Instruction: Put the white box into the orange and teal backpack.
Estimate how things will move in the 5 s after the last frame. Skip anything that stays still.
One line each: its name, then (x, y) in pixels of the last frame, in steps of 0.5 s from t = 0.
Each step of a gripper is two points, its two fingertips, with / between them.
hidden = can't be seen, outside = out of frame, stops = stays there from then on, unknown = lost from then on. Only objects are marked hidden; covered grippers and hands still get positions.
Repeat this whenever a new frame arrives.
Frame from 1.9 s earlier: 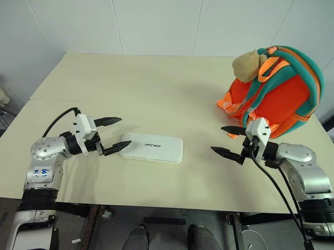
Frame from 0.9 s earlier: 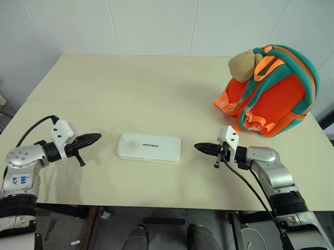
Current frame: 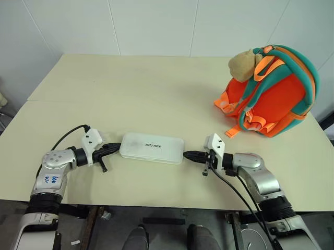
white box: (152, 148) (159, 148) (167, 149) (172, 149) (171, 149) (164, 149) (167, 150) (171, 150) (169, 143) (160, 140) (138, 132)
orange and teal backpack: (272, 92) (273, 92) (273, 92) (275, 93) (276, 93) (276, 93) (275, 93) (274, 93) (266, 91) (260, 88) (248, 86)
tan plush keychain: (243, 66) (244, 66) (244, 66) (246, 66) (247, 66) (247, 66) (246, 66) (245, 66) (239, 65) (231, 61) (219, 55)
left gripper: (122, 144)/(122, 146) (120, 138)/(125, 144) (119, 132)/(128, 143) (123, 139)/(134, 147) (139, 149)/(146, 149) (146, 148)/(152, 145) (151, 150)/(157, 147) (155, 153)/(161, 151) (154, 148)/(160, 146) (147, 146)/(152, 144) (130, 140)/(133, 138)
right gripper: (183, 153)/(183, 155) (194, 149)/(192, 155) (206, 144)/(201, 155) (207, 146)/(200, 159) (201, 148)/(194, 160) (195, 149)/(188, 164) (203, 149)/(195, 163) (215, 147)/(205, 161) (259, 108)/(241, 118) (236, 96)/(220, 103) (210, 87)/(202, 90)

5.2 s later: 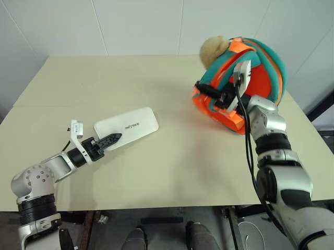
white box: (126, 128) (120, 112) (124, 95) (138, 100) (153, 107) hidden hidden hidden hidden hidden hidden
orange and teal backpack: (242, 85) (219, 99) (210, 113) (210, 117) (212, 120) (209, 121) (207, 120) (207, 118) (206, 118) (204, 118) (208, 119)
tan plush keychain: (214, 52) (186, 82) (181, 102) (181, 107) (181, 108) (173, 109) (171, 108) (181, 104) (182, 104) (159, 117) (150, 129)
left gripper: (120, 137)/(122, 134) (111, 125)/(114, 122) (111, 113)/(113, 110) (125, 114)/(128, 113) (150, 118)/(154, 121) (179, 120)/(181, 128) (174, 109)/(177, 127) (174, 97)/(180, 119) (169, 95)/(177, 112) (149, 109)/(155, 121) (143, 124)/(148, 131)
right gripper: (199, 83)/(195, 85) (194, 122)/(193, 125) (198, 144)/(199, 148) (199, 150)/(200, 154) (198, 153)/(199, 157) (194, 152)/(194, 157) (192, 151)/(193, 156) stops

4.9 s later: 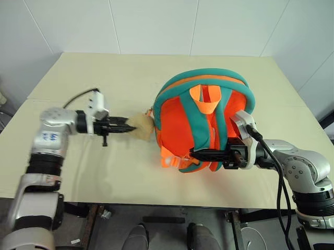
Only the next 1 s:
orange and teal backpack: (203, 118) (208, 121) (209, 123)
tan plush keychain: (140, 127) (150, 135) (151, 144)
left gripper: (133, 120)/(137, 128) (144, 131)/(148, 140) (145, 140)/(148, 150)
right gripper: (190, 151)/(190, 155) (193, 151)/(193, 157) (196, 152)/(196, 160)

